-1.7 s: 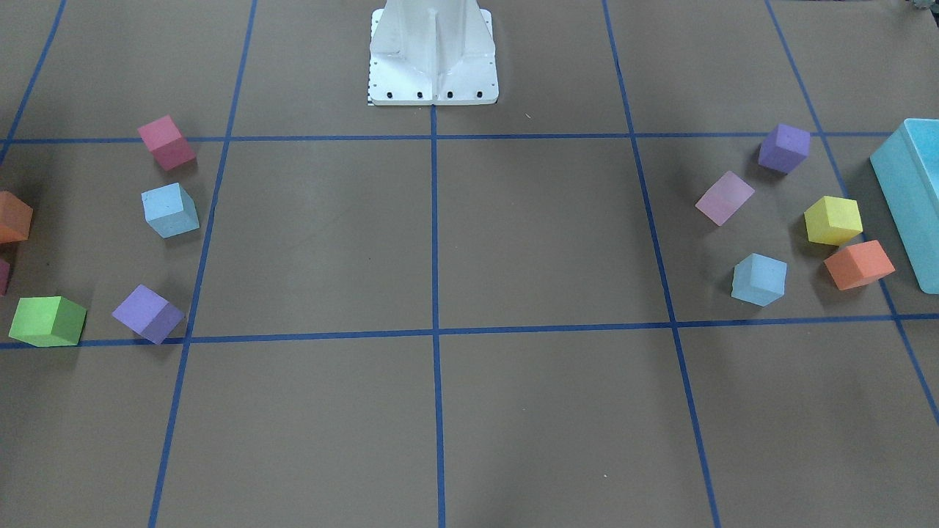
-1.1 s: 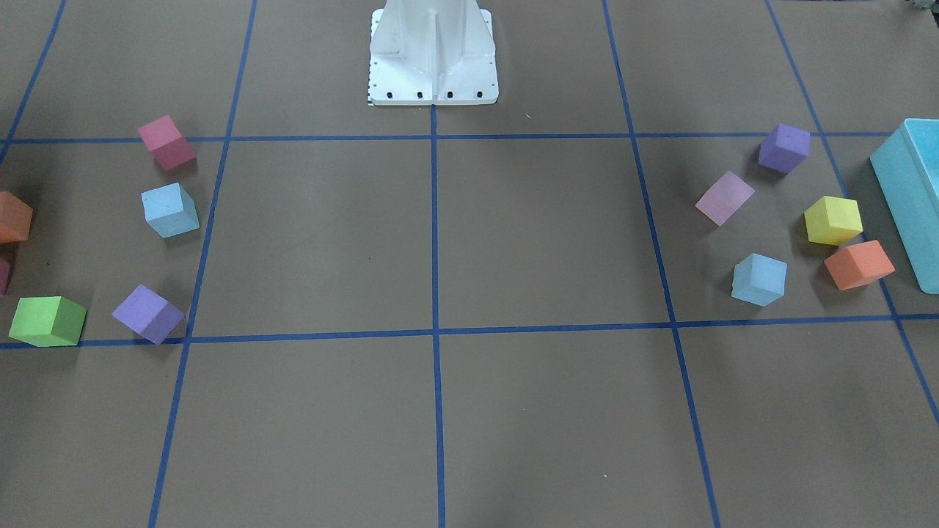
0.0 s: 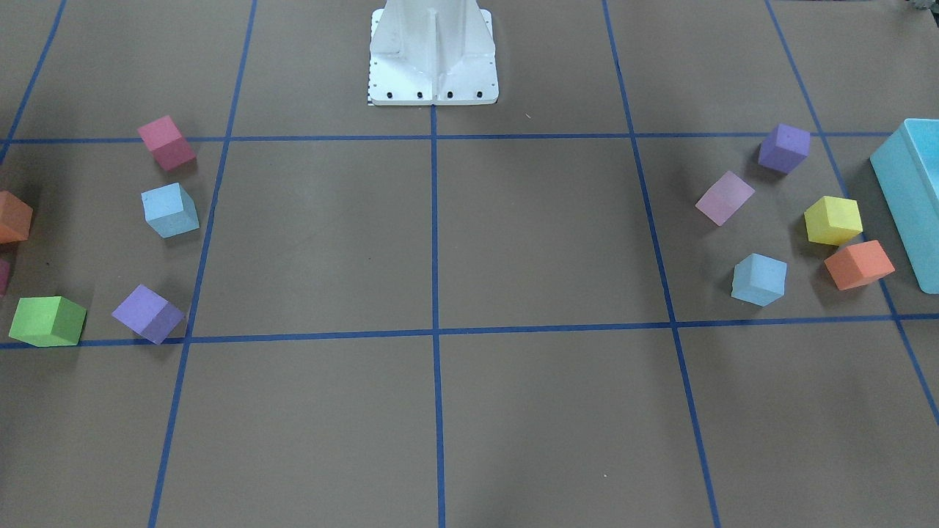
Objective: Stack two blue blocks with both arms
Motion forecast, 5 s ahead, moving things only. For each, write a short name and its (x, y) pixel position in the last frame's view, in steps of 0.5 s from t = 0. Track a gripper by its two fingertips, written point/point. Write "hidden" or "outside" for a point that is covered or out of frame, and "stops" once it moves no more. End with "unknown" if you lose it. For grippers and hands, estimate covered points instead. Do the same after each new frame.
robot's right gripper: outside outside (132, 234)/(68, 245) (196, 209)/(138, 221) (186, 195)/(131, 212) (194, 195)/(141, 213) (190, 197)/(137, 216) (190, 203)/(138, 221) (195, 208)/(144, 227) (196, 209)/(148, 227) (192, 213)/(158, 226)

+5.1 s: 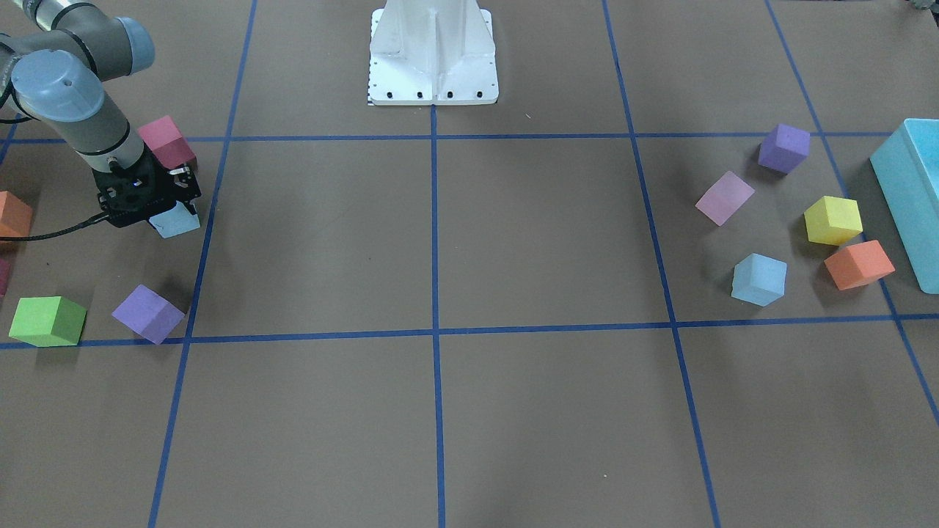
light blue block: (173, 211) (216, 212) (259, 214) (307, 218) (360, 226) (414, 233) (427, 231) (440, 229) stops
robot's right gripper: (192, 213)/(159, 226) (198, 211)/(166, 223) (254, 216)/(220, 227) (341, 216)/(306, 222) (390, 233)/(356, 237) (432, 240)/(399, 242) (455, 240)/(424, 240) (456, 237)/(424, 238) (455, 236)/(424, 238) (462, 235)/(416, 238) (457, 239)/(406, 244)

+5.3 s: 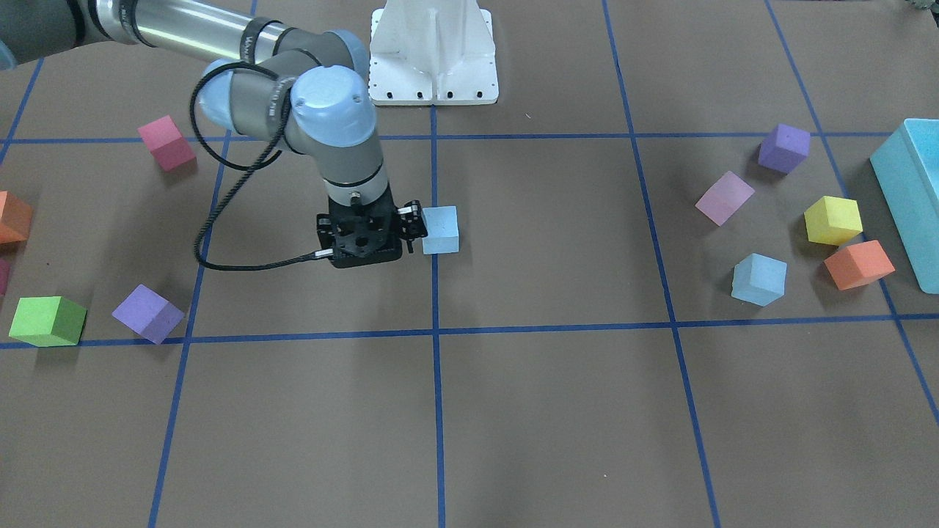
robot's left gripper: outside outside (889, 284)/(831, 268) (836, 302)/(782, 283) (824, 307)/(772, 289) (821, 305)/(769, 287) (798, 299)/(749, 282) (795, 294)/(747, 278) (788, 291)/(740, 275) (784, 290)/(739, 275) (776, 290)/(742, 279)
robot's right gripper: (410, 250)/(356, 258) (196, 280)/(129, 290) outside outside outside outside outside outside outside outside outside

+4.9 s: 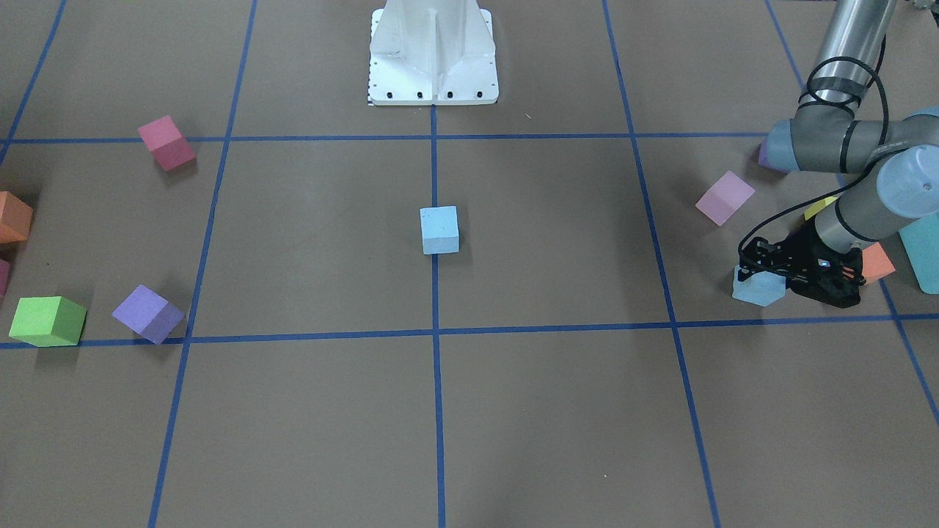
light blue block: (759, 279) (757, 280) (682, 259) (598, 234) (517, 212) (467, 211) (442, 214) (447, 219) (444, 216) stops
robot's left gripper: (777, 290)/(741, 279) (773, 291)/(742, 280) (744, 299)/(711, 289) (635, 255)/(600, 250) (532, 210)/(496, 209) (475, 201)/(439, 202) (458, 217)/(422, 218) (469, 222)/(433, 223) (460, 216)/(425, 217) (458, 215)/(424, 216) (463, 213)/(418, 214)

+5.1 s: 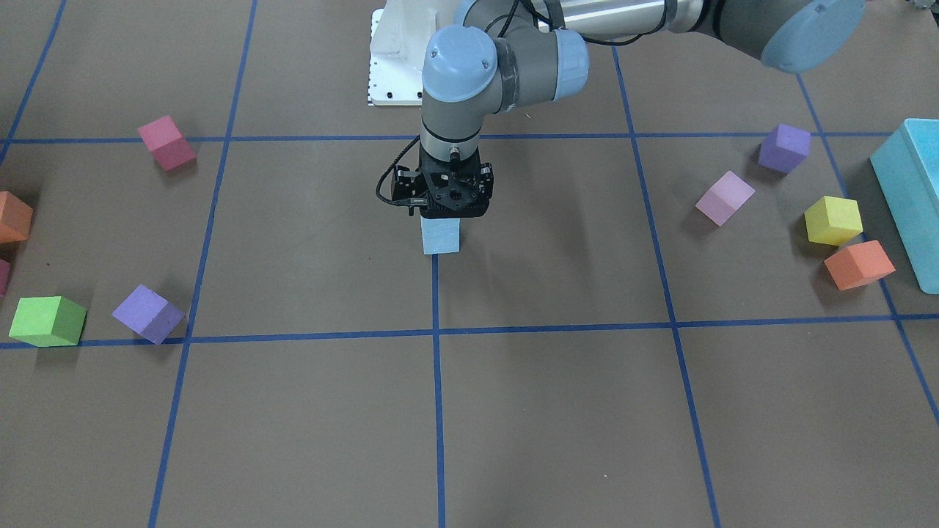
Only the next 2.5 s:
robot's left gripper: (465, 211)/(415, 213) (480, 198)/(426, 195) (639, 209)/(581, 197) (844, 220)/(782, 204) outside/(902, 200) outside

